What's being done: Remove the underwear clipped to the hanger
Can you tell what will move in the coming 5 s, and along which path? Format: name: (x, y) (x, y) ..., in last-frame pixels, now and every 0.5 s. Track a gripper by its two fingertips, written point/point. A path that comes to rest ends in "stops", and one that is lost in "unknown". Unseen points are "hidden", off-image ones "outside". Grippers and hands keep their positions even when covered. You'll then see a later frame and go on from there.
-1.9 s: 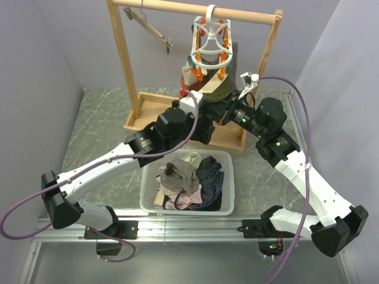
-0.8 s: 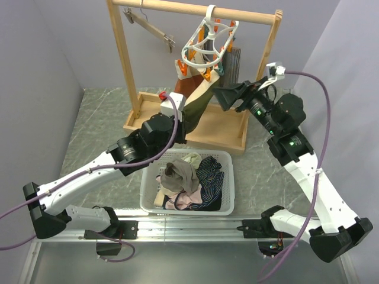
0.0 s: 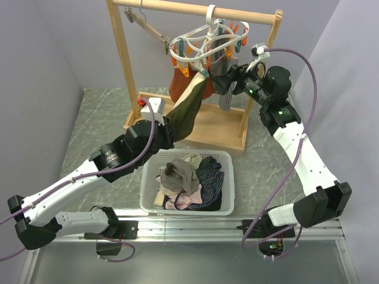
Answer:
olive green underwear: (186, 109) (189, 110) (197, 108) (198, 108) (197, 114) (189, 141) (205, 164) (209, 177) (203, 180) (200, 180) (199, 180)
robot's left gripper: (175, 130)/(175, 130) (184, 130)/(184, 130) (193, 128)/(193, 128) (194, 127)/(194, 127) (194, 126)/(194, 126) (200, 132)/(200, 132) (211, 171)/(211, 171) (191, 172)/(191, 172) (168, 175)/(186, 182) (184, 126)/(207, 131) (171, 127)/(193, 128)
robot's right gripper: (213, 77)/(228, 72) (209, 64)/(226, 60) (197, 71)/(215, 66) (198, 63)/(214, 58) (201, 59)/(205, 57) (200, 58)/(205, 57) (200, 59)/(205, 58) (203, 59)/(208, 58) (203, 60)/(208, 58) (199, 71)/(218, 67) (223, 74)/(245, 71)

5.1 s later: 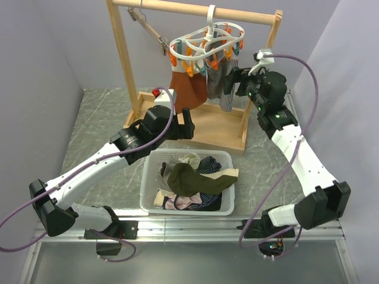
grey striped underwear: (221, 78) (220, 78) (219, 82) (218, 86) (218, 88) (218, 92) (218, 95) (217, 96) (215, 98) (207, 100) (193, 103)
rust orange underwear: (189, 86) (187, 85) (189, 85) (193, 80) (192, 77) (191, 78) (188, 78) (186, 78) (187, 77) (187, 73) (196, 72)
robot's left gripper: (171, 126)/(193, 126) (171, 122)/(193, 122) (176, 121)/(198, 123) (196, 115)/(217, 123) (202, 121)/(205, 122) (204, 125)/(204, 125) (206, 130)/(207, 130) (208, 129)/(208, 129) (206, 129)/(206, 129) (189, 120)/(189, 120) (161, 123)/(161, 123)
robot's right gripper: (222, 77)/(243, 74) (219, 82)/(223, 81) (215, 85)/(215, 85) (203, 95)/(203, 95) (202, 96)/(203, 96) (211, 81)/(228, 81) (206, 61)/(225, 61) (200, 59)/(214, 58) (198, 58)/(217, 58) (212, 66)/(227, 64) (232, 69)/(248, 66)

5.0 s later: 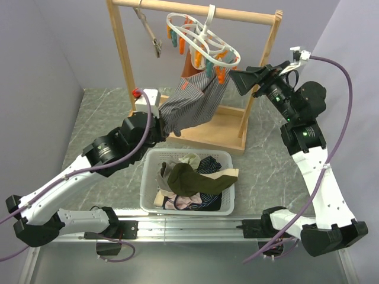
olive green underwear: (199, 180) (199, 180) (199, 180) (199, 180) (199, 180) (199, 180) (199, 180) (199, 180) (199, 181) (199, 188) (199, 189)
grey striped underwear: (194, 103) (183, 110) (177, 114) (196, 120) (218, 126) (210, 131) (192, 132) (194, 133) (195, 137) (193, 176) (191, 176)
rust orange underwear: (194, 71) (216, 84) (214, 82) (212, 80) (208, 79) (211, 79) (220, 80) (216, 79) (217, 81) (215, 85) (212, 82)
robot's left gripper: (163, 122)/(163, 122) (148, 130)/(148, 130) (143, 142)/(143, 142) (192, 149)/(192, 149) (214, 159)/(214, 159) (203, 170)/(203, 170) (188, 177)/(188, 177) (188, 179)/(188, 179) (189, 178)/(189, 178) (192, 174)/(192, 174) (198, 171)/(198, 171)
robot's right gripper: (231, 70)/(247, 67) (228, 71)/(243, 69) (219, 76)/(230, 74) (216, 75)/(228, 74) (213, 81)/(224, 77) (211, 80)/(214, 74) (211, 78)/(210, 73) (210, 69)/(208, 65) (208, 67)/(208, 66) (209, 68)/(206, 64) (222, 67)/(232, 66)

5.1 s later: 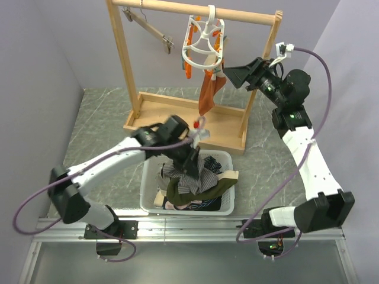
olive green underwear: (199, 189) (196, 183) (193, 180) stops
grey striped underwear: (191, 176) (191, 171) (186, 166) stops
rust orange underwear: (212, 82) (215, 80) (215, 78) (215, 78) (215, 78) (216, 78) (215, 78) (215, 78) (211, 87) (206, 96) (202, 103)
white laundry basket: (187, 182) (184, 177) stops
robot's left gripper: (198, 178)/(198, 179) (189, 185)/(204, 193) (199, 139)/(219, 148) (192, 128)/(212, 134) (200, 111)/(201, 111) (199, 120)/(199, 120) (192, 122)/(212, 127) (197, 107)/(212, 109) (201, 115)/(201, 115) (194, 121)/(194, 121) (180, 135)/(180, 135)
robot's right gripper: (225, 68)/(237, 68) (236, 78)/(253, 81) (237, 81)/(255, 84) (238, 81)/(256, 85) (238, 85)/(257, 88) (236, 86)/(254, 89) (234, 86)/(252, 89) (234, 86)/(252, 90) (233, 86)/(251, 90) (229, 88)/(246, 88) (219, 82)/(231, 77)

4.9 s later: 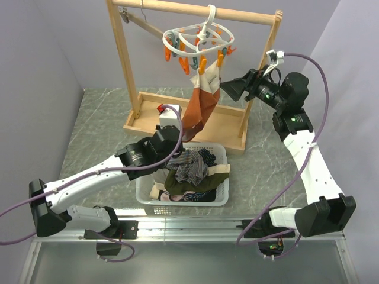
rust orange underwear: (201, 103) (206, 105) (208, 105) (210, 106) (208, 108) (205, 109) (204, 108) (203, 109) (200, 114) (182, 146) (181, 136)
robot's left gripper: (181, 134)/(181, 134) (186, 136)/(186, 136) (191, 136)/(191, 136) (193, 137)/(193, 137) (189, 135)/(189, 135) (182, 132)/(182, 132) (178, 131)/(178, 131) (177, 130)/(177, 130) (177, 130)/(177, 130) (176, 130)/(176, 130) (177, 118)/(177, 118)
robot's right gripper: (221, 83)/(234, 80) (206, 75)/(216, 69) (194, 68)/(205, 64) (192, 58)/(195, 57) (188, 59)/(197, 57) (205, 62)/(215, 57) (222, 63)/(238, 60) (218, 60)/(232, 60) (218, 54)/(224, 54) (215, 55)/(227, 54) (221, 63)/(236, 63)

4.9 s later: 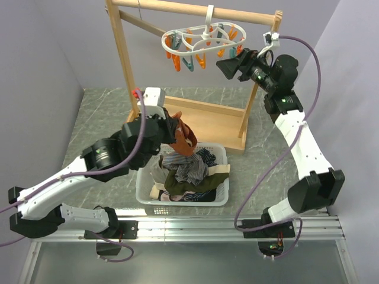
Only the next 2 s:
grey striped underwear: (186, 167) (186, 167) (186, 166) (184, 164) (181, 161)
rust orange underwear: (182, 136) (184, 153) (188, 176) (189, 178) (188, 175)
robot's left gripper: (177, 120)/(177, 120) (190, 146)/(190, 146) (193, 182)/(193, 182) (194, 160)/(212, 169) (177, 134)/(198, 141)
robot's right gripper: (218, 62)/(233, 61) (234, 74)/(252, 75) (234, 90)/(251, 93) (235, 97)/(252, 100) (234, 109)/(249, 109)

